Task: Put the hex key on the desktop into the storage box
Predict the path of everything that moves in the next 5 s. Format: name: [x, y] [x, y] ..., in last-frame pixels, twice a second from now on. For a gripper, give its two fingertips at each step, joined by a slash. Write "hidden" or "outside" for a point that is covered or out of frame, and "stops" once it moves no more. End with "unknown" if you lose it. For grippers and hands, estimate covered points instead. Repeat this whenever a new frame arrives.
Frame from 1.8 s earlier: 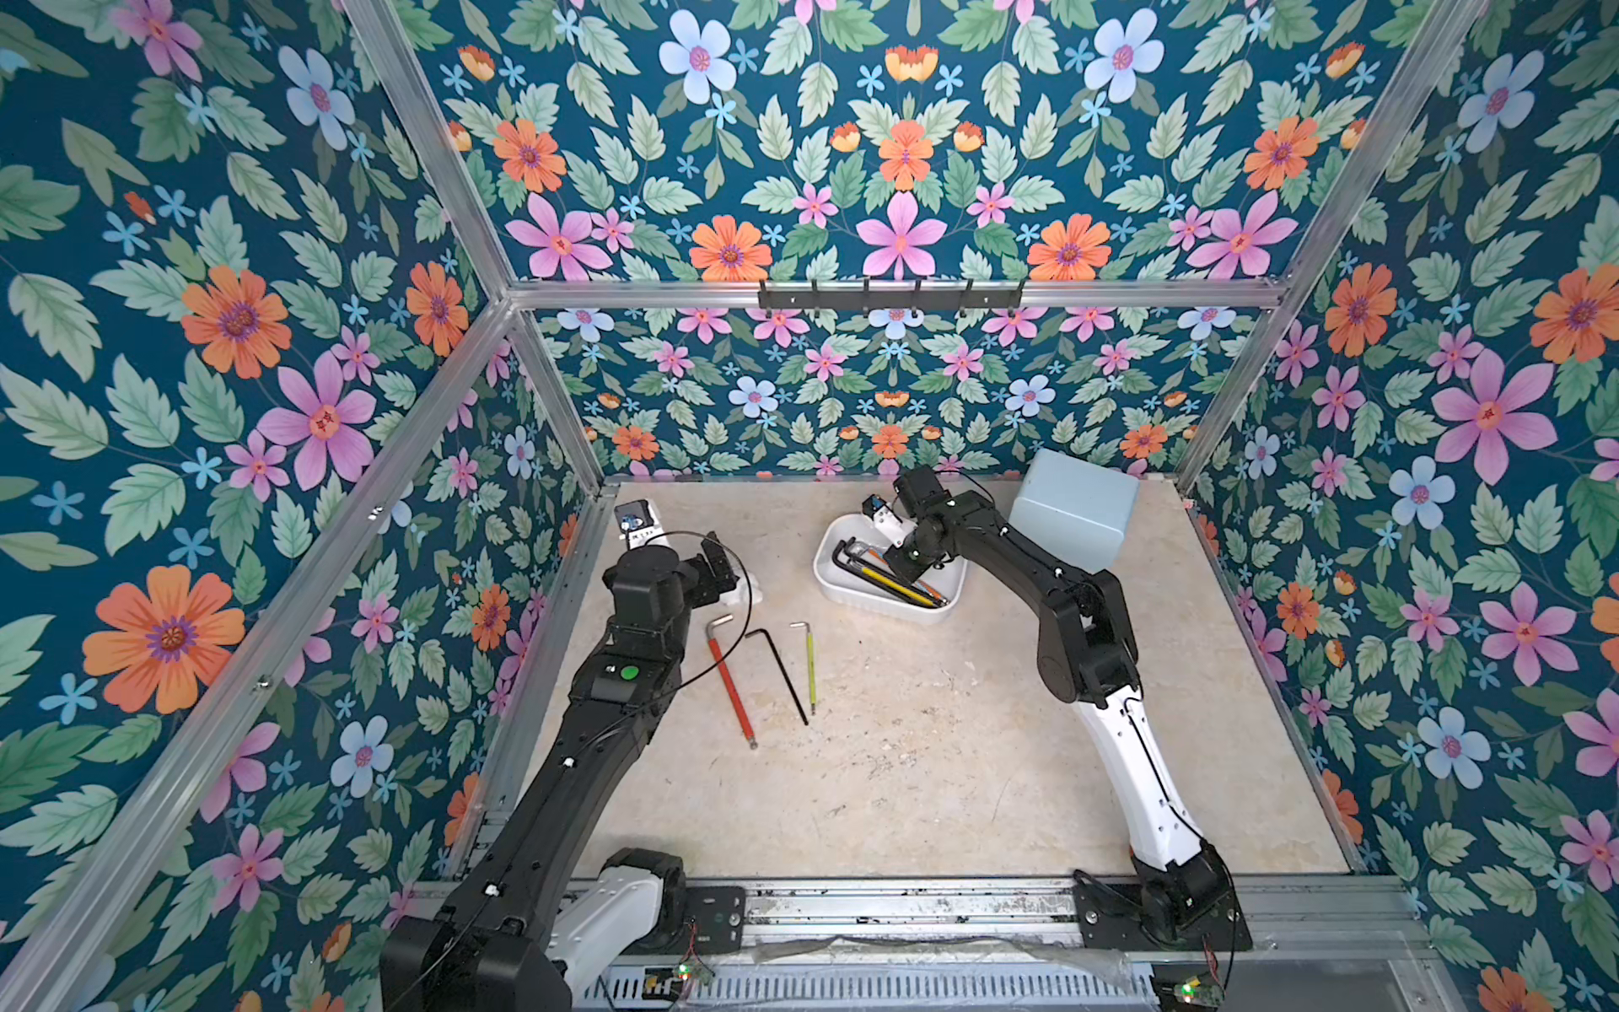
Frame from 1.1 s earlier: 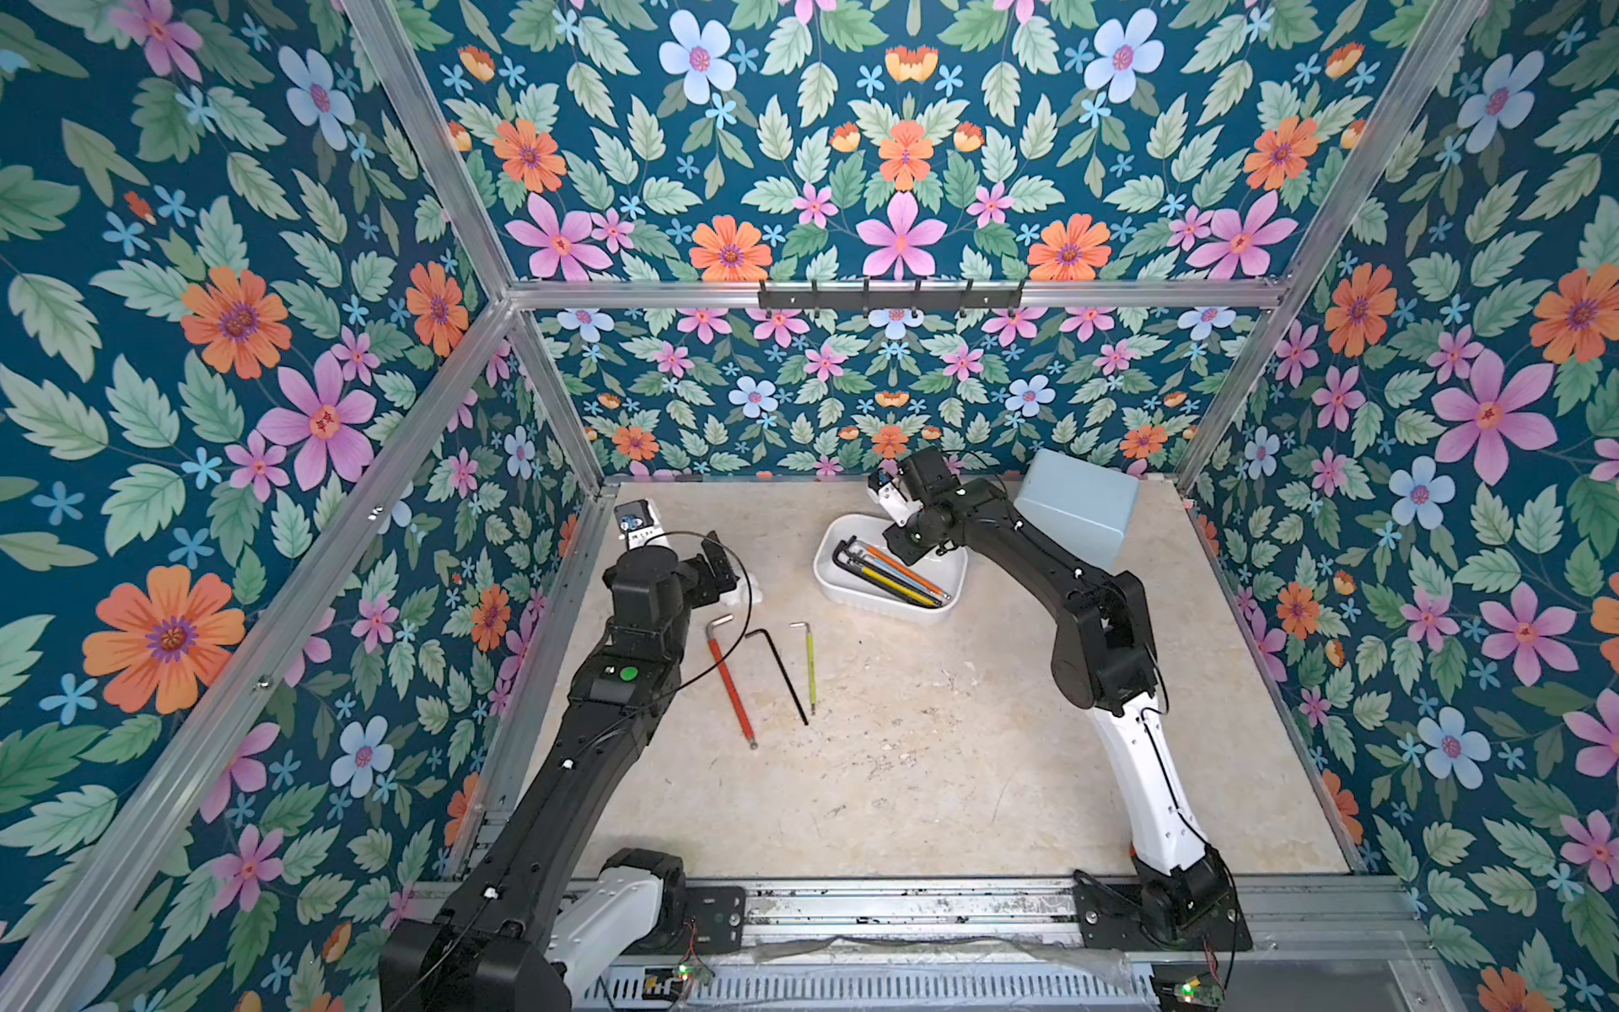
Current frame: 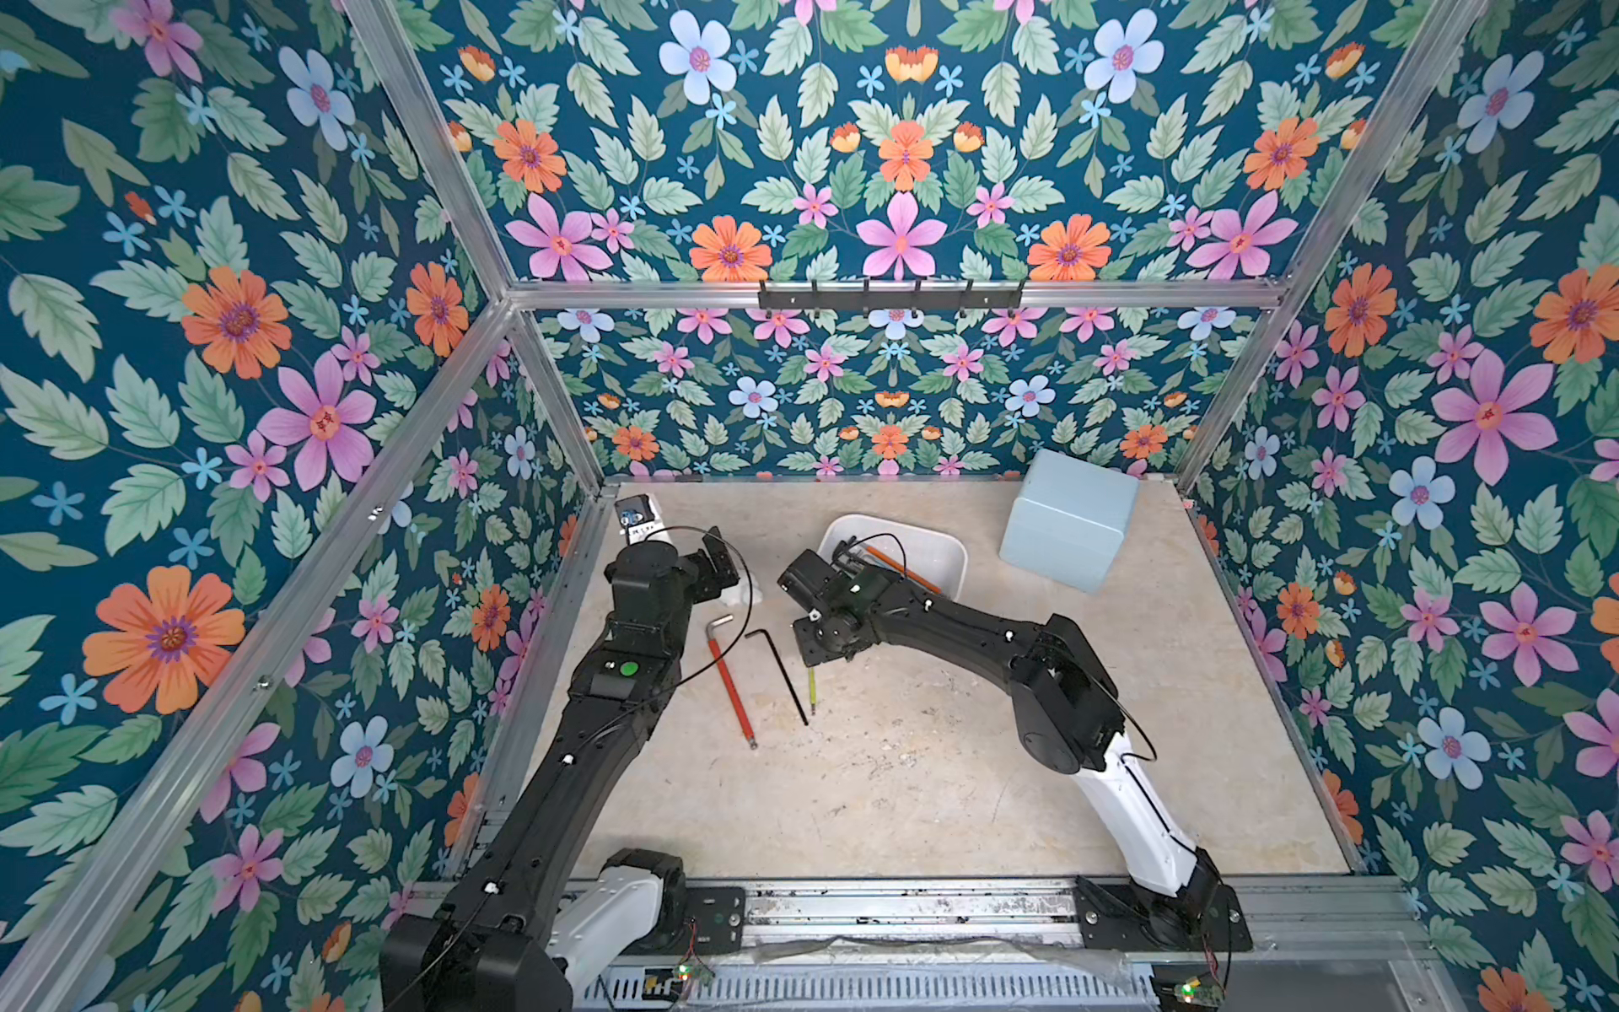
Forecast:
yellow-green hex key: [809, 663] [811, 664] [813, 665] [816, 664] [842, 641] [884, 601] [911, 569] stops
robot's right gripper: [807, 649]/[834, 640] [801, 668]/[827, 660] [807, 673]/[826, 666] [818, 672]/[821, 671] [848, 663]/[851, 662] [877, 605]/[880, 603] [905, 569]/[907, 567] [898, 575]/[900, 573] [895, 577]/[909, 563] [874, 546]/[900, 523] [814, 615]/[844, 595]

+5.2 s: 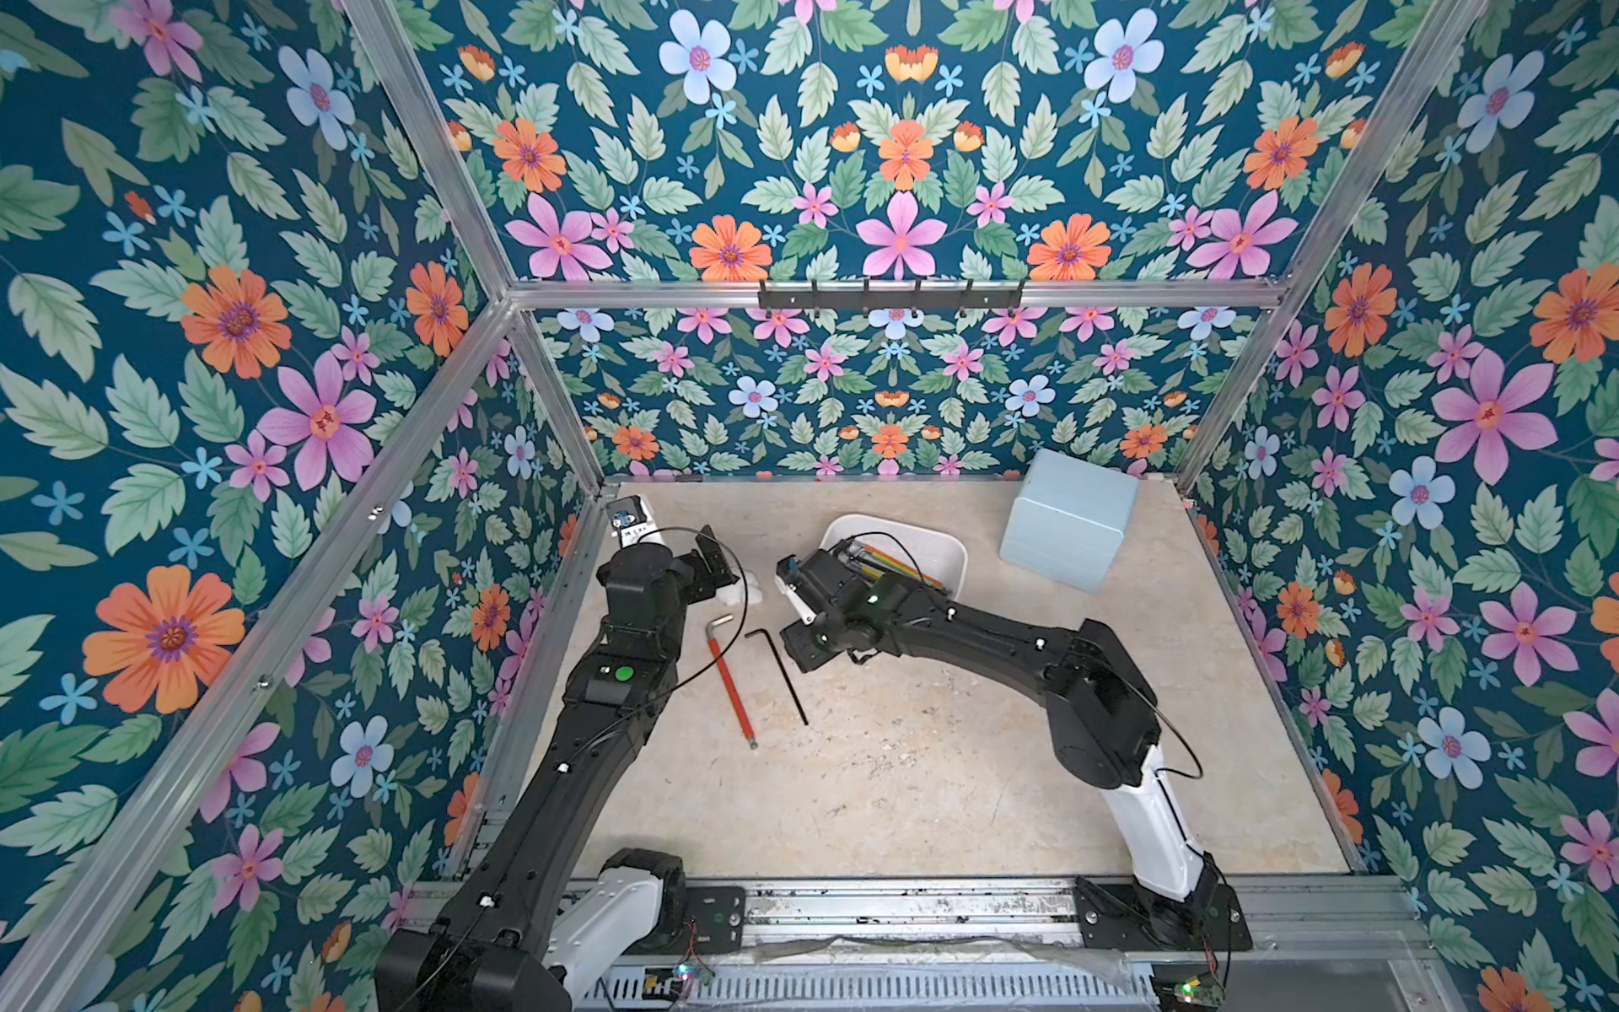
black hex key: [782, 670] [782, 670] [782, 670] [777, 676] [779, 673] [817, 660] [878, 584] [890, 564] stops
robot's right gripper: [791, 647]/[821, 629] [771, 671]/[802, 654] [778, 687]/[802, 674] [784, 691]/[789, 688] [787, 688]/[790, 687] [828, 675]/[831, 674] [883, 598]/[886, 596] [905, 570]/[907, 569] [900, 578]/[901, 576] [894, 571]/[912, 556] [898, 553]/[926, 535]

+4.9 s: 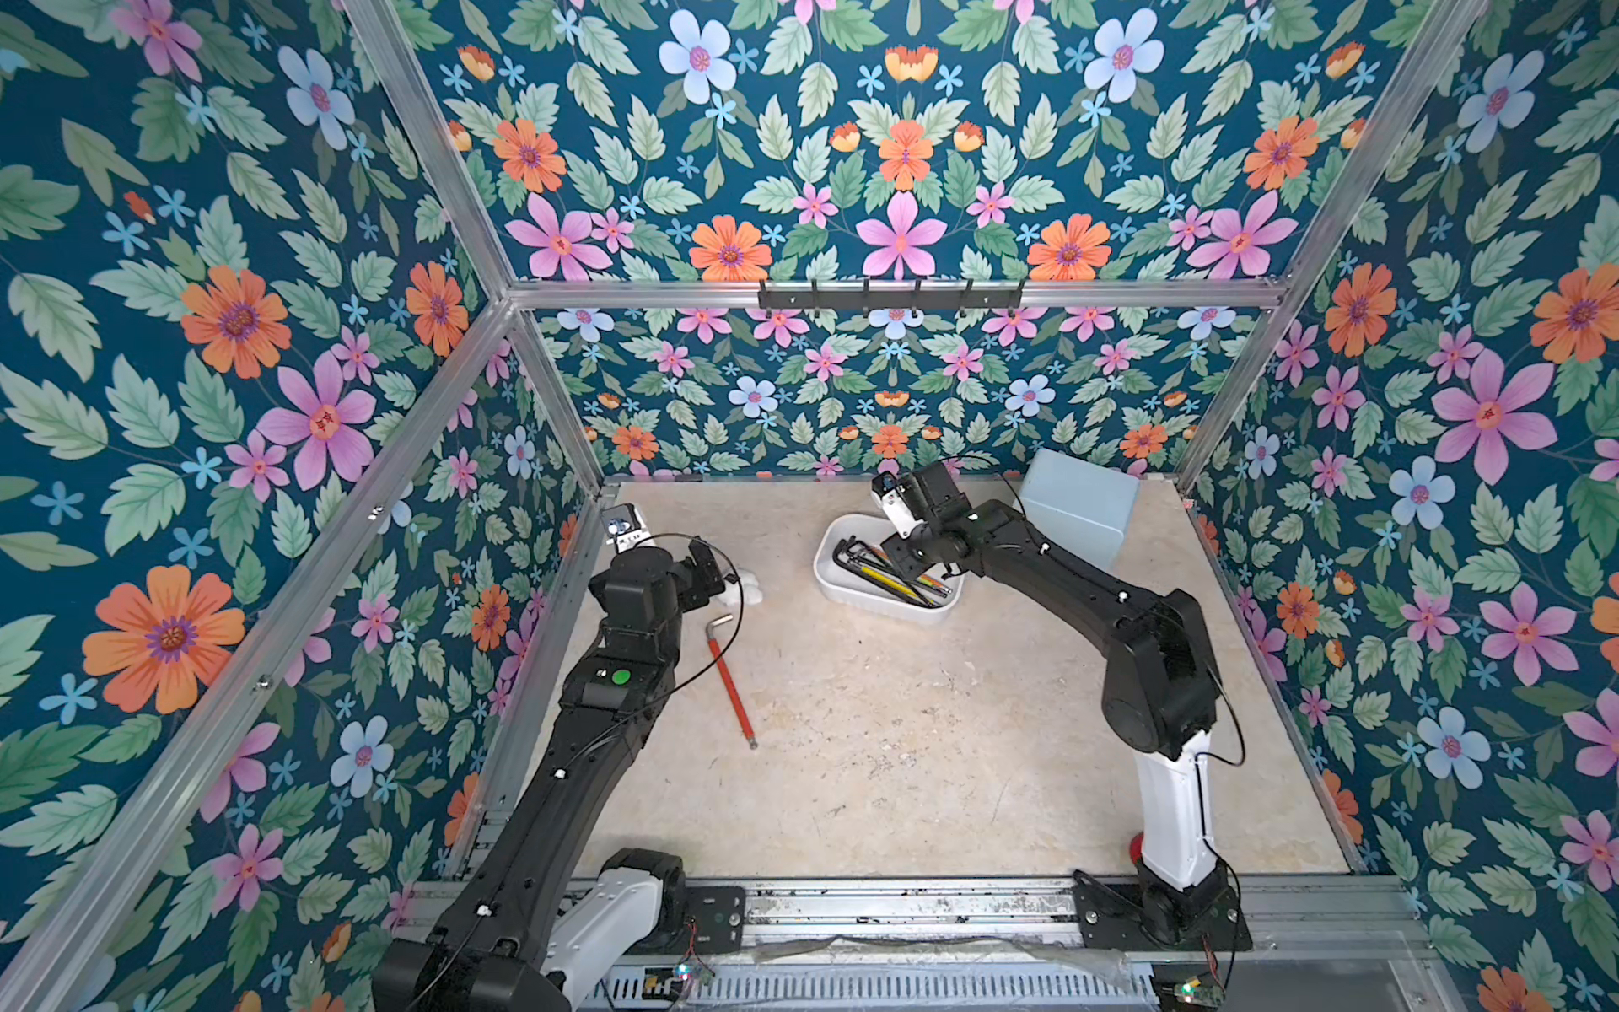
red hex key: [729, 681] [729, 681] [729, 681] [728, 681] [723, 684] [735, 636] [757, 552] [810, 534] [871, 527] [895, 532] [901, 544]
robot's left gripper: [628, 565]/[698, 542] [651, 644]/[707, 616] [688, 678]/[736, 652] [701, 691]/[744, 669] [712, 688]/[732, 679] [708, 675]/[716, 672] [719, 534]/[729, 532] [799, 518]/[806, 515] [872, 509]/[875, 502] [886, 526]/[888, 518] [887, 545]/[889, 538]
robot's right gripper: [891, 555]/[916, 538] [909, 561]/[942, 543] [918, 590]/[950, 575] [932, 593]/[965, 578] [943, 592]/[976, 577] [949, 590]/[984, 575] [965, 573]/[1002, 558] [982, 574]/[1020, 561] [987, 583]/[1026, 570] stops

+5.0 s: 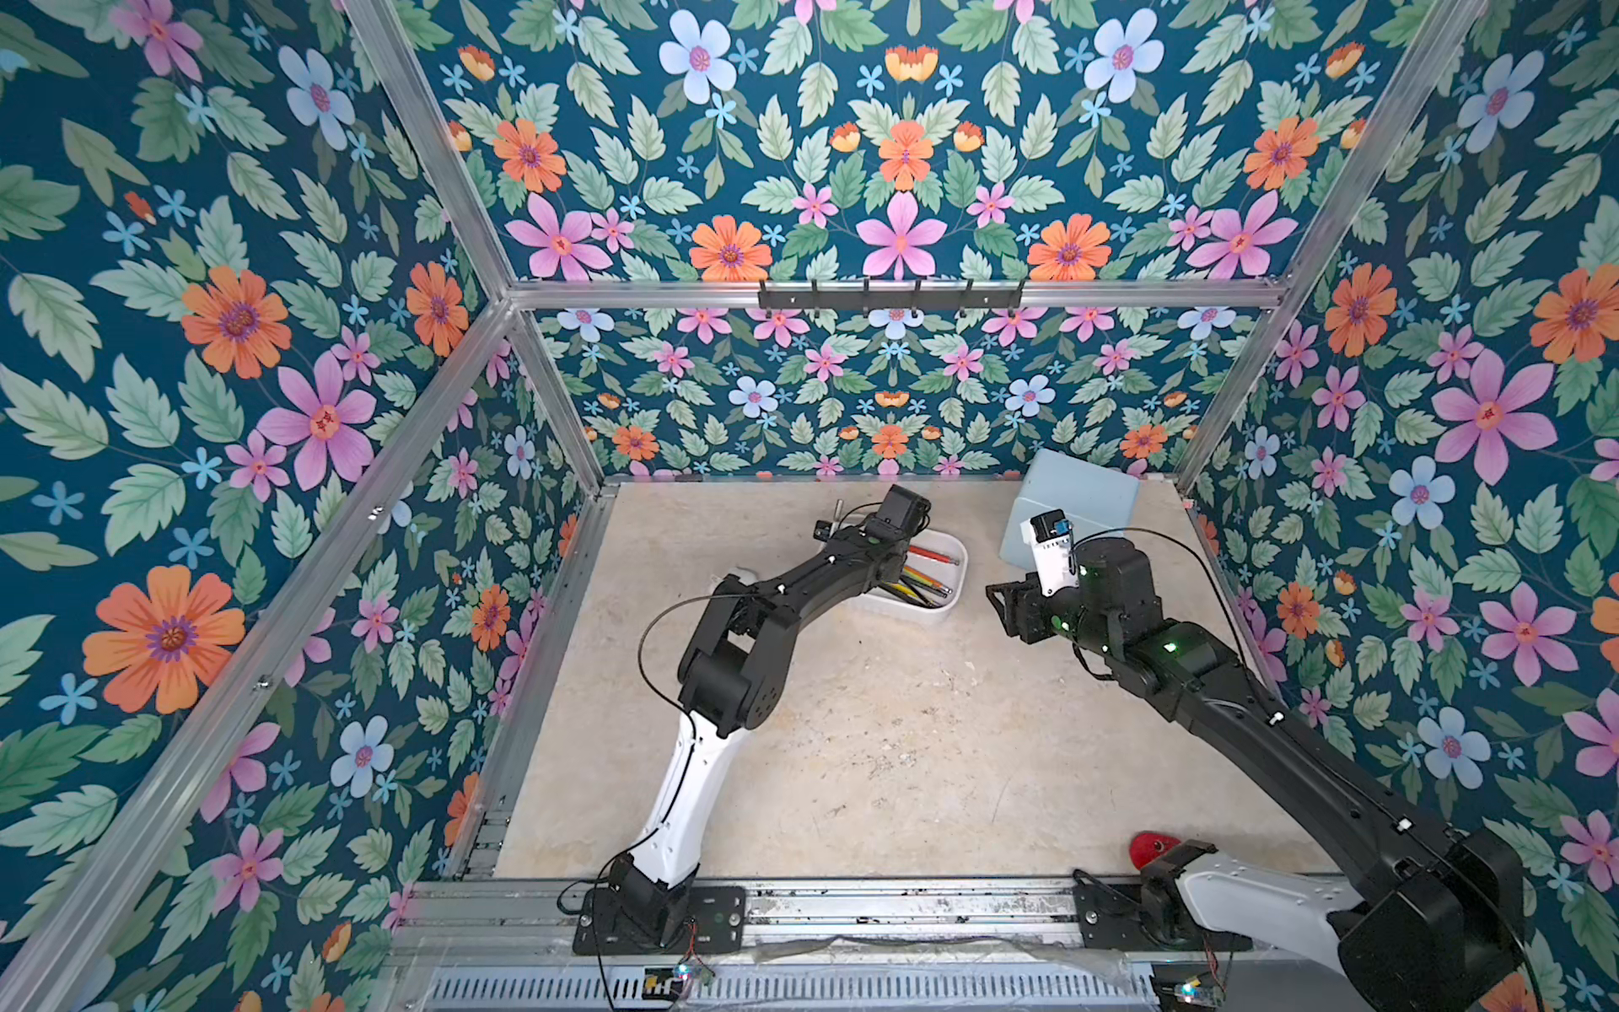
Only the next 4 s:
robot's left gripper: [887, 545]/[889, 538] [886, 562]/[888, 555] [884, 569]/[888, 551] [880, 568]/[896, 516] [840, 500]/[886, 459] [622, 586]/[686, 567] [626, 632]/[688, 618] stops
robot's right gripper: [986, 591]/[1024, 579] [985, 592]/[1023, 579] [985, 591]/[1023, 579] [985, 590]/[1023, 577] [984, 576]/[1041, 558] [1047, 552]/[1109, 559] [1104, 578]/[1166, 597] [1116, 631]/[1178, 651] [1120, 612]/[1182, 632]

